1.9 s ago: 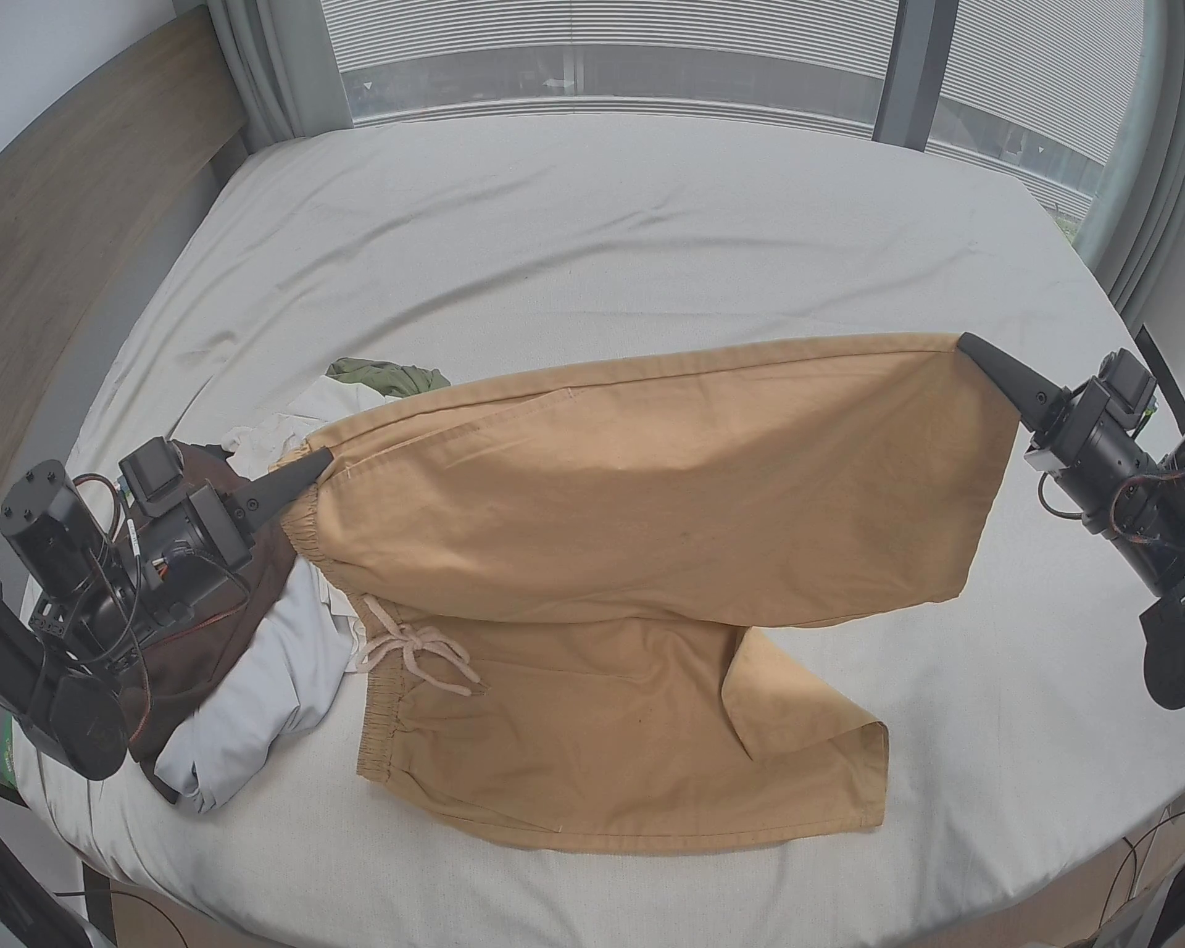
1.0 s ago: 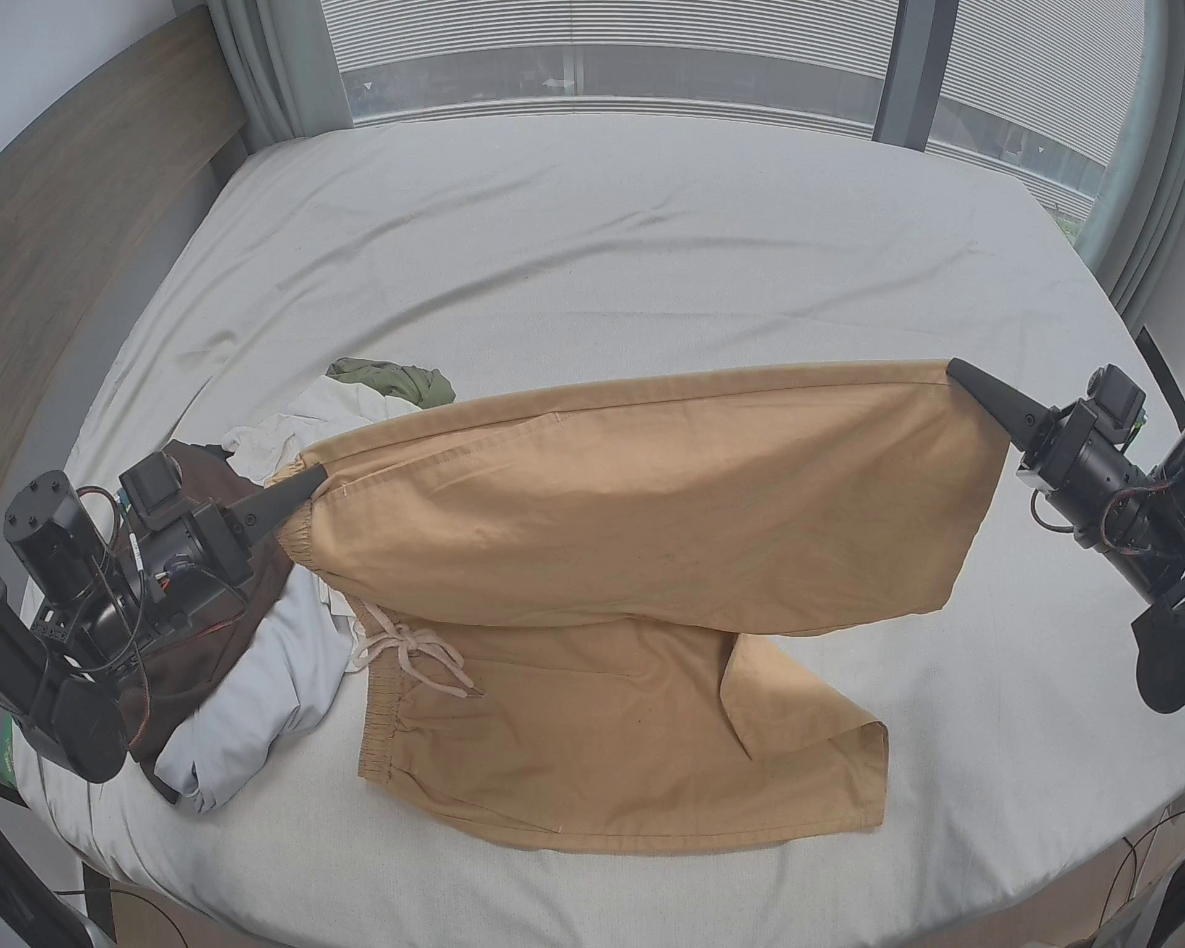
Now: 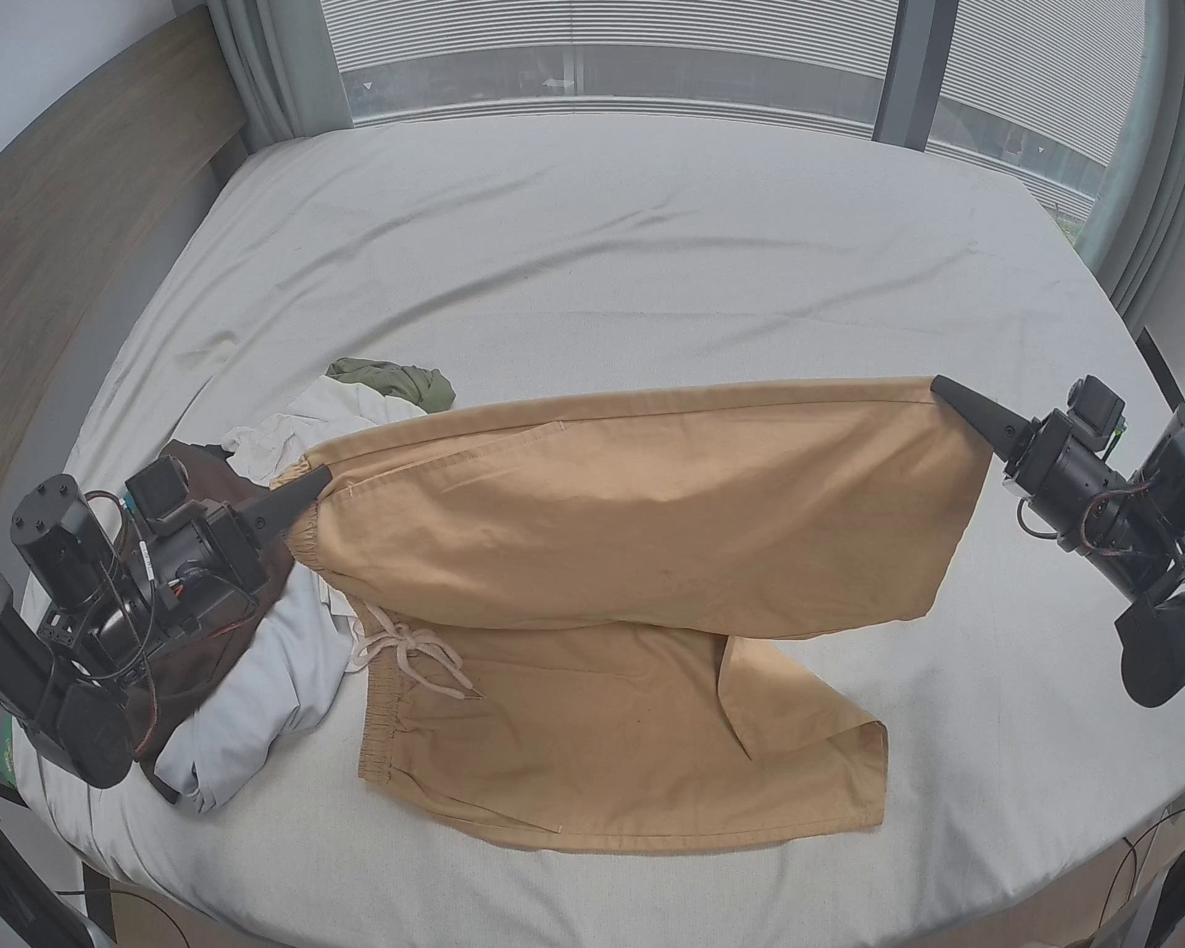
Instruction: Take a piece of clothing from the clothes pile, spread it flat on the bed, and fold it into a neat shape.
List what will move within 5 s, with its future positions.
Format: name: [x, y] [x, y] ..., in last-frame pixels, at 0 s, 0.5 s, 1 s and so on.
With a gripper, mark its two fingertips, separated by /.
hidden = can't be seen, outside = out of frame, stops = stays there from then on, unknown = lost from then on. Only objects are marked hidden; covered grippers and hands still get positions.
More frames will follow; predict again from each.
tan drawstring shorts: [635, 596] [631, 591] [628, 591] [626, 589] [623, 586] [621, 589] [615, 609] [610, 622] stops
robot's left gripper: [321, 469]/[323, 469] [330, 447]/[333, 446] [362, 442]/[365, 442] [373, 438]/[376, 438] [376, 416]/[379, 415] [387, 419]/[390, 418] [367, 429]/[418, 408] [368, 462]/[424, 440] [348, 550]/[403, 548] [305, 553]/[350, 567] [318, 577]/[368, 598]
robot's right gripper: [940, 377]/[941, 378] [928, 370]/[928, 371] [898, 359]/[899, 360] [872, 348]/[873, 350] [848, 335]/[849, 336] [833, 342]/[834, 343] [823, 332]/[841, 350] [820, 398]/[856, 414] [828, 483]/[872, 477] [794, 599]/[837, 589] [764, 686]/[812, 646]

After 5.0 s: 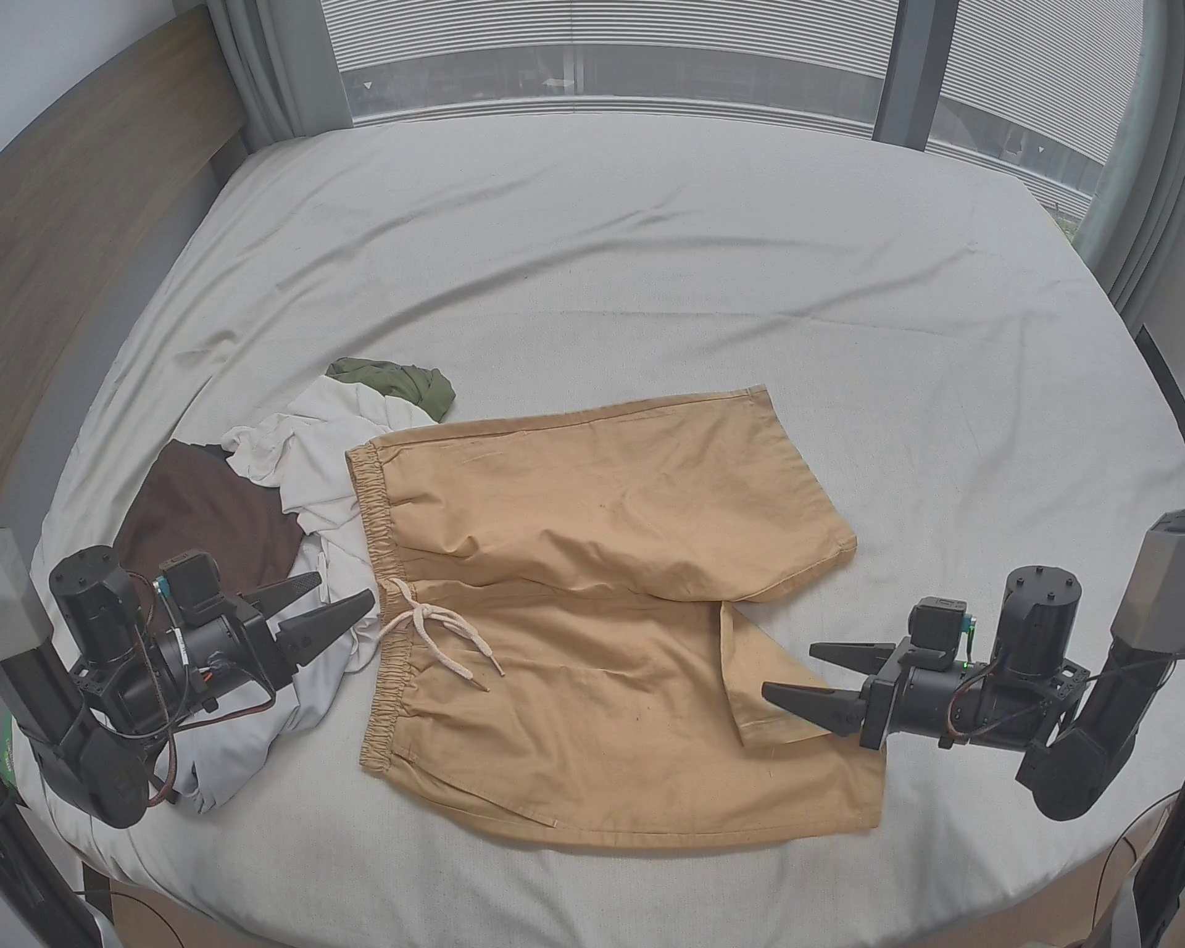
robot's right gripper: [764, 686]/[812, 646] [740, 776]/[787, 734] [728, 782]/[777, 750] [715, 766]/[762, 738] [740, 747]/[742, 746] [741, 762]/[755, 753] [712, 760]/[766, 735] [731, 731]/[735, 729] [746, 702]/[749, 701] [790, 637]/[793, 637] [818, 606]/[820, 606]

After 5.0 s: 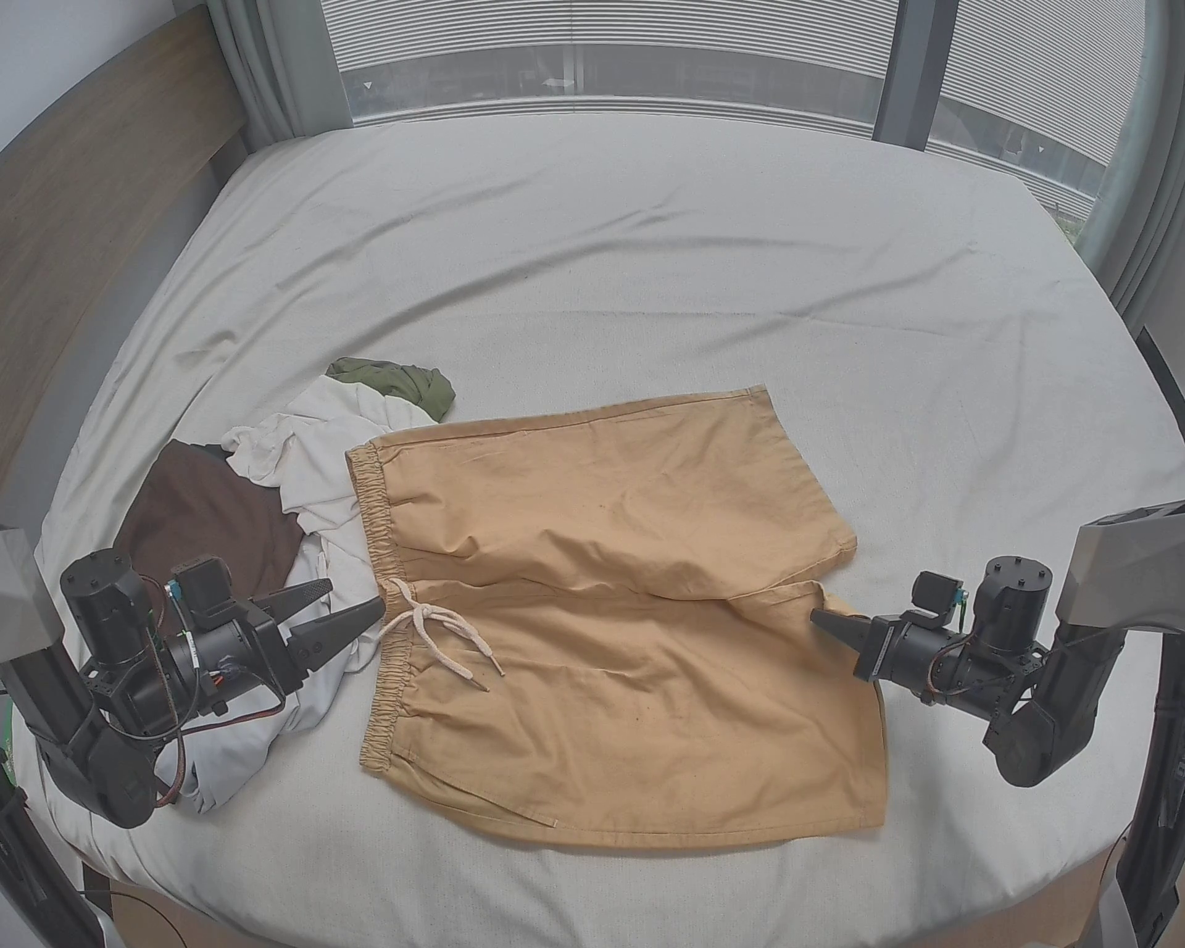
robot's left gripper: [329, 583]/[379, 604] [329, 583]/[379, 604] [330, 588]/[380, 609] [336, 637]/[385, 657] [342, 705]/[392, 727] [348, 748]/[398, 764] [356, 753]/[406, 767] [371, 756]/[400, 764] [379, 752]/[381, 752] [347, 755]/[390, 774] [359, 746]/[411, 765]
robot's right gripper: [818, 606]/[820, 606] [822, 600]/[827, 600] [807, 576]/[857, 580] [831, 548]/[880, 554] [845, 550]/[899, 545] [845, 549]/[898, 543] [844, 551]/[897, 545] [844, 549]/[898, 544] [845, 606]/[902, 592] stops

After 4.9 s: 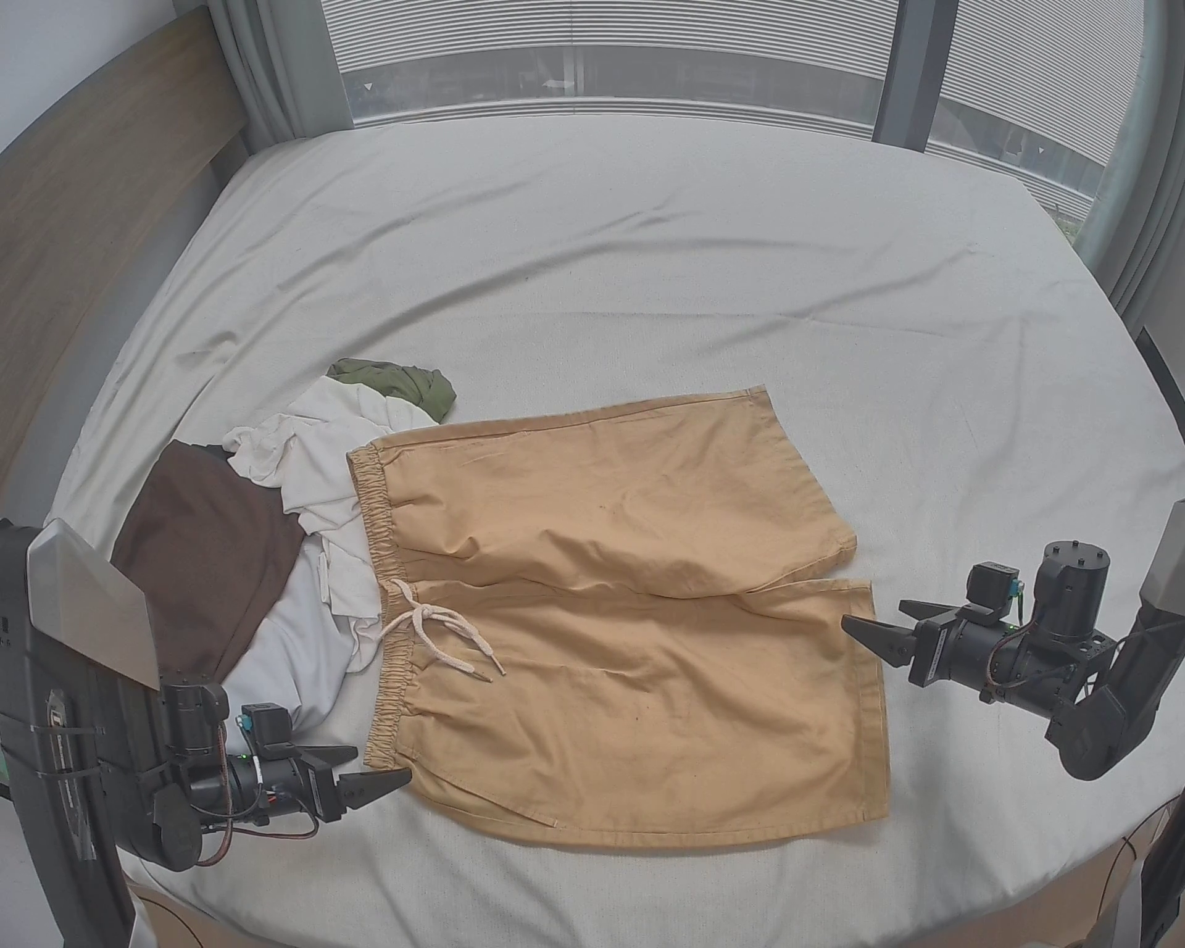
tan drawstring shorts: [624, 622] [624, 622] [624, 621] [624, 620] [624, 620] [624, 620] [624, 622] [623, 636] [620, 650] [613, 639] [616, 613]
robot's left gripper: [357, 749]/[408, 771] [385, 749]/[389, 751] [378, 736]/[382, 737] [379, 736]/[382, 737] [379, 736]/[382, 737] [378, 736]/[382, 737] [379, 740]/[382, 741] [373, 775]/[377, 776] [365, 814]/[369, 815] [373, 760]/[376, 761] [381, 688]/[384, 688]
robot's right gripper: [847, 614]/[904, 599] [849, 621]/[905, 606] [854, 701]/[912, 683] [846, 778]/[905, 755] [840, 795]/[899, 770] [864, 796]/[867, 794] [864, 798]/[867, 797] [867, 831]/[870, 830] [870, 847]/[873, 845] [854, 773]/[856, 771] [856, 653]/[859, 653]

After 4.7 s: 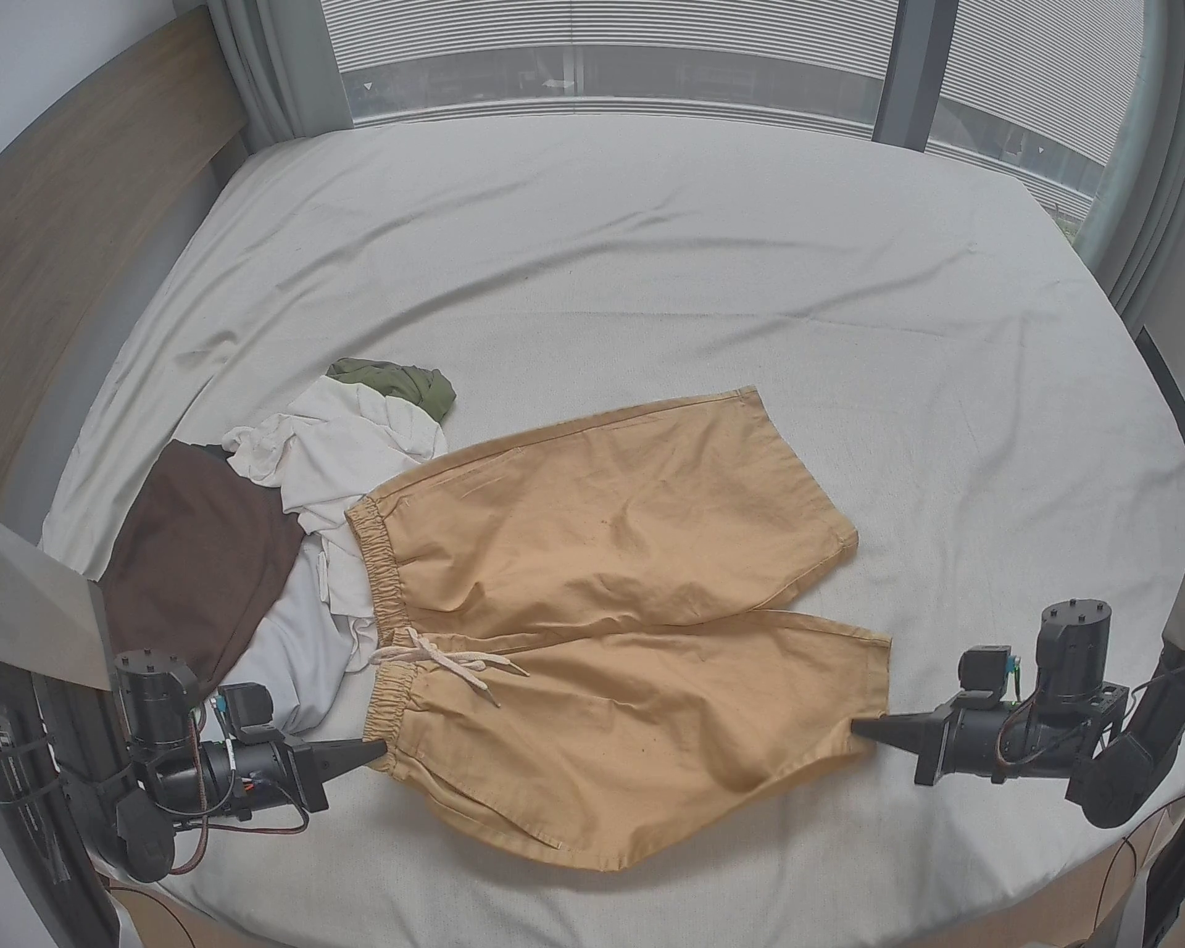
tan drawstring shorts: [609, 630] [620, 602] [631, 574] [637, 554] [635, 544] [634, 534] [629, 528] [625, 523] [623, 519] [622, 518] [614, 523]
robot's left gripper: [380, 742]/[383, 743] [375, 650]/[378, 649] [374, 615]/[377, 615] [369, 596]/[372, 595] [362, 571]/[364, 570] [352, 544]/[355, 542] [346, 533]/[349, 531] [344, 523]/[347, 521] [338, 514]/[341, 512] [338, 511]/[340, 509] [308, 505]/[350, 468]
robot's right gripper: [856, 711]/[858, 710] [859, 625]/[861, 624] [872, 565]/[874, 565] [873, 484]/[875, 485] [862, 450]/[864, 451] [846, 390]/[848, 391] [830, 381]/[832, 382] [806, 378]/[808, 379] [803, 377]/[805, 378] [797, 383]/[799, 383] [774, 366]/[819, 383]

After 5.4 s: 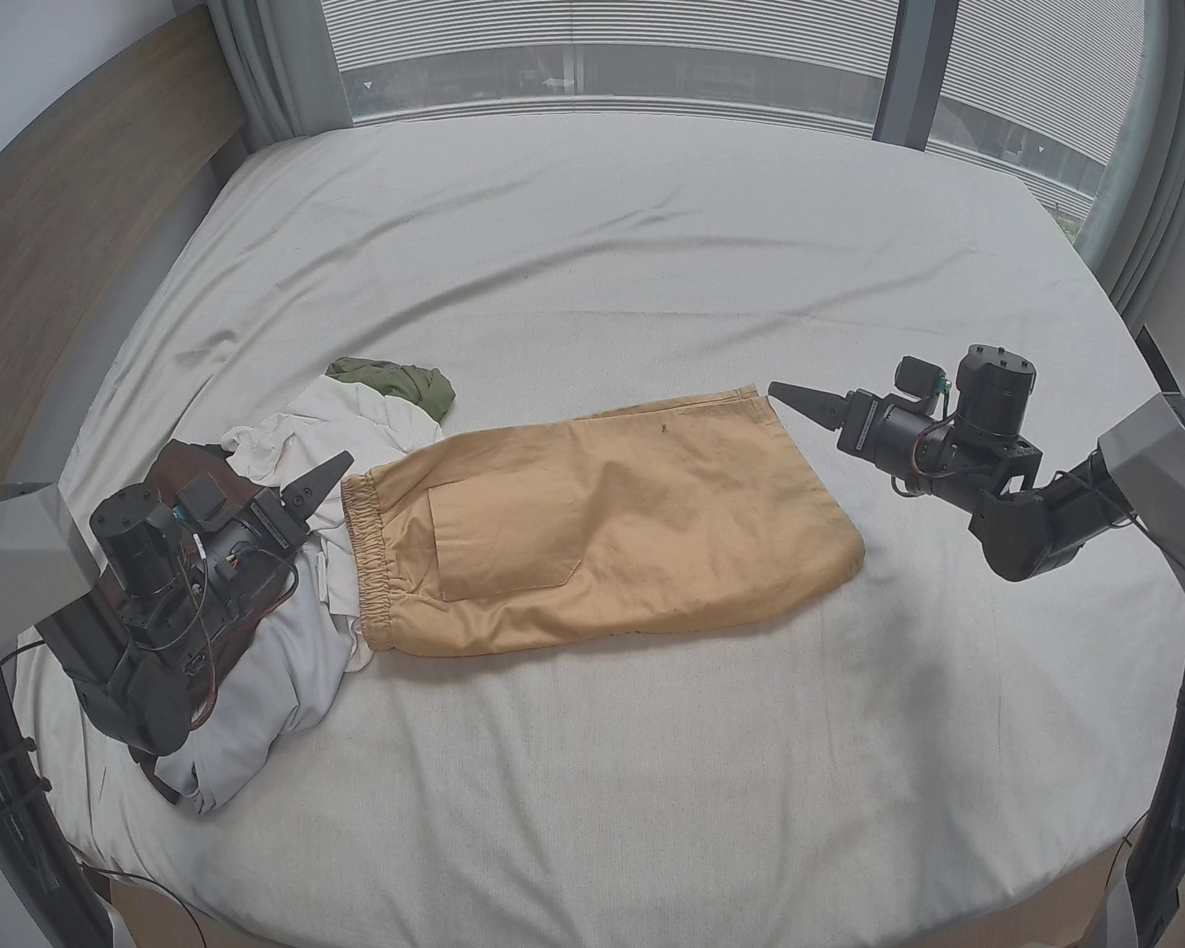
tan drawstring shorts: [605, 528] [605, 528] [605, 528] [605, 528] [605, 528] [605, 528] [605, 528] [605, 528] [607, 529] [615, 540] [620, 550]
robot's left gripper: [307, 499]/[348, 460] [333, 537]/[378, 510] [351, 582]/[411, 587] [355, 593]/[416, 597] [352, 588]/[412, 592] [351, 586]/[410, 589] [348, 583]/[407, 585] [347, 581]/[405, 581] stops
robot's right gripper: [775, 390]/[821, 410] [821, 442]/[851, 460] [795, 544]/[826, 562] [768, 590]/[810, 605] [752, 581]/[801, 600] [735, 566]/[787, 585] [708, 558]/[764, 574] [695, 535]/[755, 553] [730, 554]/[735, 555] [734, 575]/[739, 575] [758, 610]/[763, 610]

